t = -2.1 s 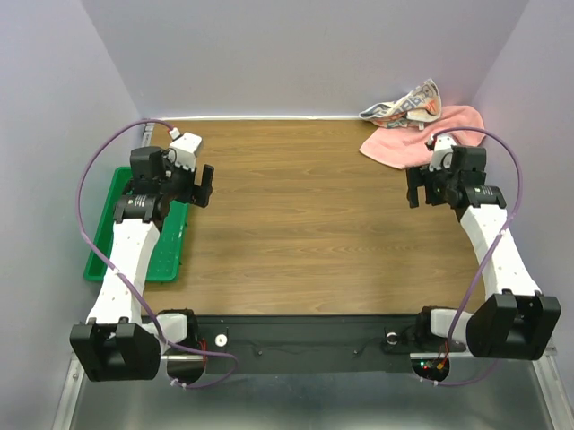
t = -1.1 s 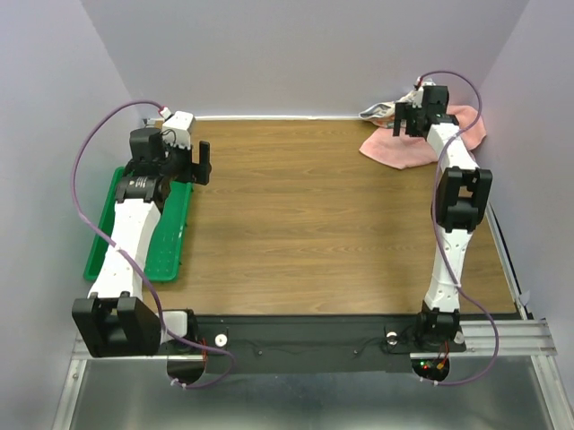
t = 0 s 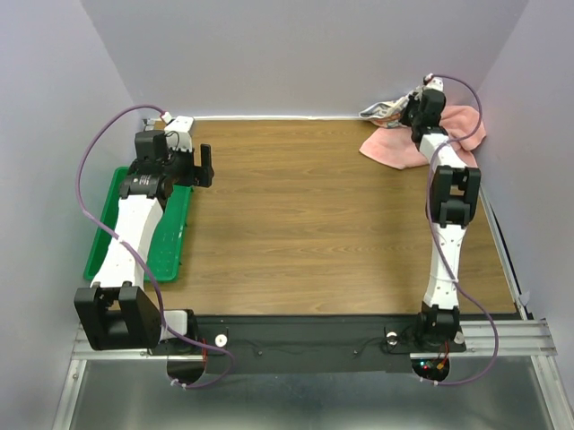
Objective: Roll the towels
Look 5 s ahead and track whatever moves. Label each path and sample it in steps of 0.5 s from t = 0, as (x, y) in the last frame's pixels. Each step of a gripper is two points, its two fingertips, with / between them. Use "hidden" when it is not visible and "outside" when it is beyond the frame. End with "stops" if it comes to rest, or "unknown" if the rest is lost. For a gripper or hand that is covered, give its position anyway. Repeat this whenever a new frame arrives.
printed RABBIT towel: (408, 107) (408, 107) (408, 106) (407, 106) (394, 127) (371, 174) (366, 221) (371, 231) (375, 231) (376, 228) (352, 185)
robot's left gripper: (184, 168)/(213, 172) (190, 159)/(218, 163) (189, 158)/(217, 162) (188, 164)/(216, 167) (192, 163)/(219, 167) (200, 161)/(226, 170) (278, 214)/(288, 234) (318, 217)/(325, 230) (333, 226)/(342, 237) (338, 230)/(338, 230) (288, 181)/(288, 181)
robot's right gripper: (404, 110)/(404, 110) (415, 56)/(444, 55) (396, 123)/(420, 123) (415, 108)/(415, 108) (417, 82)/(417, 82) (394, 129)/(394, 129) (382, 220)/(382, 220) (392, 219)/(392, 219) (394, 219)/(394, 219) (400, 215)/(400, 215) (385, 196)/(402, 183)

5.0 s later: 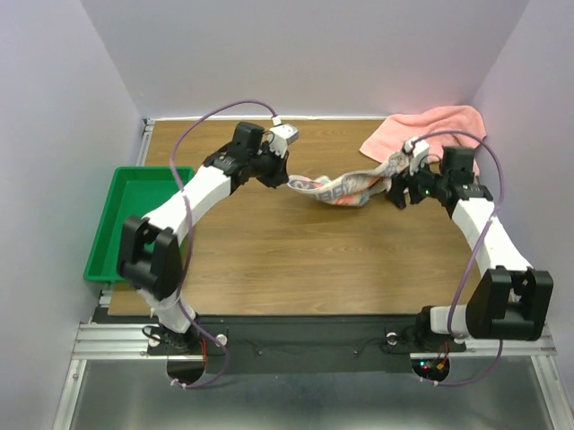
printed RABBIT towel: (352, 185) (329, 200) (323, 206) (323, 205) (323, 204) (327, 179) (324, 204) (317, 223) (311, 212) stops
robot's left gripper: (288, 181)/(288, 181) (256, 241)/(256, 241) (255, 231)/(255, 231) (254, 230)/(254, 230) (251, 223)/(251, 223) (241, 194)/(241, 194) (212, 186)/(212, 186) (225, 171)/(225, 171) (192, 170)/(213, 164) (239, 212)/(243, 215) (233, 232)/(235, 233)
robot's right gripper: (385, 196)/(402, 183) (398, 235)/(411, 218) (374, 161)/(389, 150) (349, 170)/(364, 160) (350, 161)/(350, 161) (377, 136)/(377, 136) (415, 161)/(415, 161) (396, 173)/(396, 173) (388, 163)/(411, 155) (376, 229)/(385, 222) (382, 248)/(388, 244)

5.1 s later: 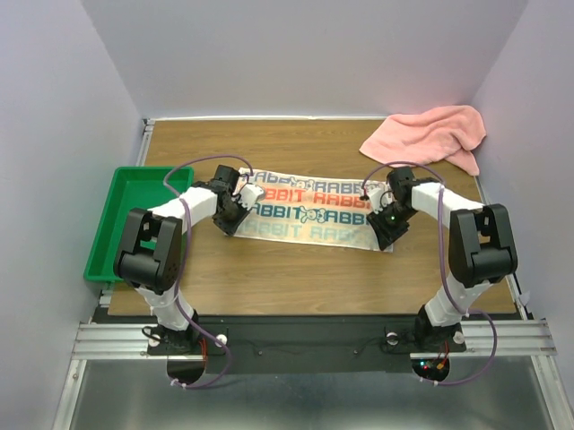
printed RABBIT towel: (310, 210) (309, 216) (310, 218) stops
robot's left gripper: (233, 233)/(234, 234) (227, 247)/(227, 248) (231, 212)/(245, 227) (211, 129)/(232, 141) (229, 161)/(237, 166) (231, 174)/(239, 178) (233, 181)/(241, 185) (236, 186)/(242, 189) (234, 183)/(241, 186) (236, 183)/(240, 185) (233, 179)/(239, 182)
robot's right gripper: (384, 248)/(389, 244) (389, 251)/(392, 247) (378, 236)/(391, 218) (390, 150)/(412, 142) (389, 175)/(400, 173) (385, 187)/(394, 185) (382, 191)/(382, 191) stops

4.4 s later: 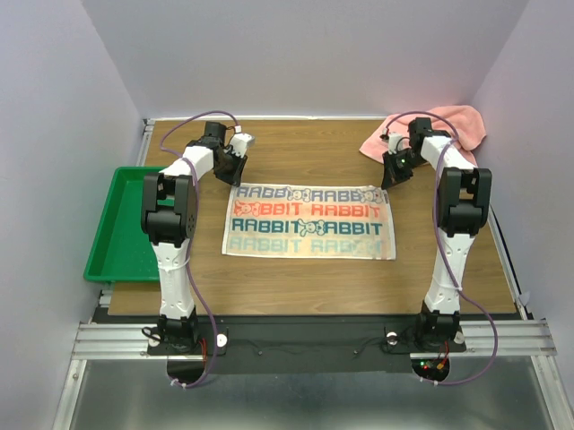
printed RABBIT towel: (309, 221) (309, 221) (309, 220) (309, 220) (307, 220) (306, 236) (305, 239) stops
robot's left gripper: (236, 183)/(240, 185) (233, 178)/(240, 182) (237, 181)/(239, 182) (236, 180)/(236, 180) (231, 179)/(231, 179) (226, 215)/(226, 215) (225, 240)/(225, 240) (224, 235)/(224, 235) (222, 234)/(222, 234) (219, 239)/(222, 244) (219, 228)/(225, 238)
robot's right gripper: (383, 188)/(383, 188) (383, 187)/(383, 187) (383, 187)/(383, 187) (384, 185)/(384, 185) (390, 184)/(390, 184) (393, 218)/(393, 218) (392, 240)/(392, 240) (391, 237)/(391, 237) (393, 243)/(393, 243) (387, 253)/(391, 248) (384, 223)/(389, 218)

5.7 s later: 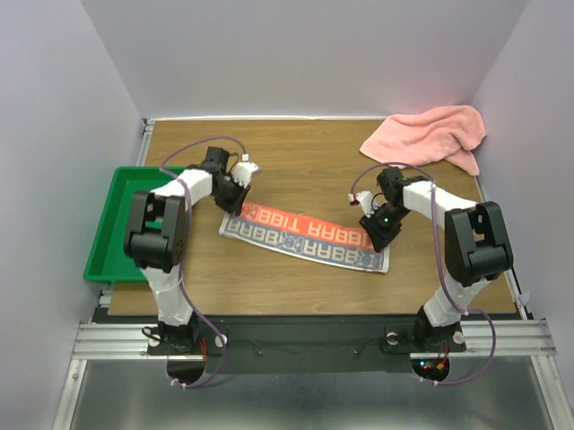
printed RABBIT towel: (305, 237) (300, 227) (302, 227) (300, 225) (297, 222) (296, 222) (295, 222) (295, 222) (295, 222) (297, 223) (300, 230)
robot's left gripper: (239, 213)/(241, 214) (265, 155)/(271, 158) (268, 182)/(273, 185) (280, 180)/(283, 182) (268, 169)/(278, 177) (293, 243)/(295, 260) (299, 286)/(298, 300) (302, 284)/(302, 296) (306, 288)/(305, 300) (308, 294)/(308, 294) (308, 307)/(308, 307)
robot's right gripper: (376, 251)/(379, 247) (336, 268)/(339, 260) (346, 266)/(348, 263) (332, 284)/(334, 280) (316, 275)/(321, 264) (338, 241)/(346, 236) (344, 241)/(353, 237) stops

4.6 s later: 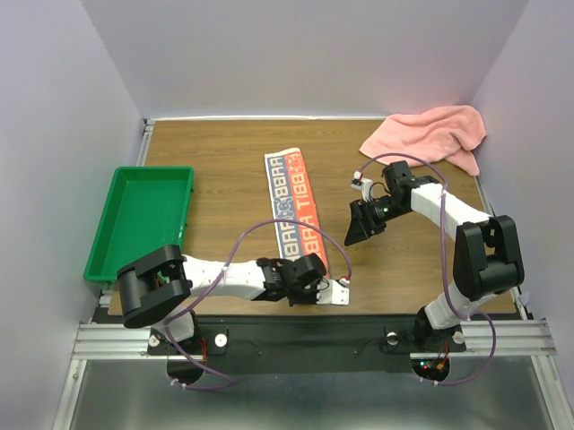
robot's left gripper: (309, 294)/(309, 294) (313, 305)/(313, 305) (309, 254)/(309, 254) (304, 244)/(304, 244) (304, 235)/(304, 235) (302, 233)/(302, 233) (289, 201)/(294, 223) (292, 259)/(290, 285) (302, 258)/(301, 272) (301, 270)/(301, 275) (300, 269)/(300, 277)
robot's right gripper: (345, 243)/(353, 240) (346, 241)/(354, 237) (347, 235)/(356, 231) (347, 235)/(356, 231) (347, 236)/(355, 232) (347, 237)/(355, 233) (345, 233)/(350, 231) (312, 236)/(315, 234) (308, 246)/(312, 246) (311, 250)/(315, 249) (311, 250)/(315, 249)

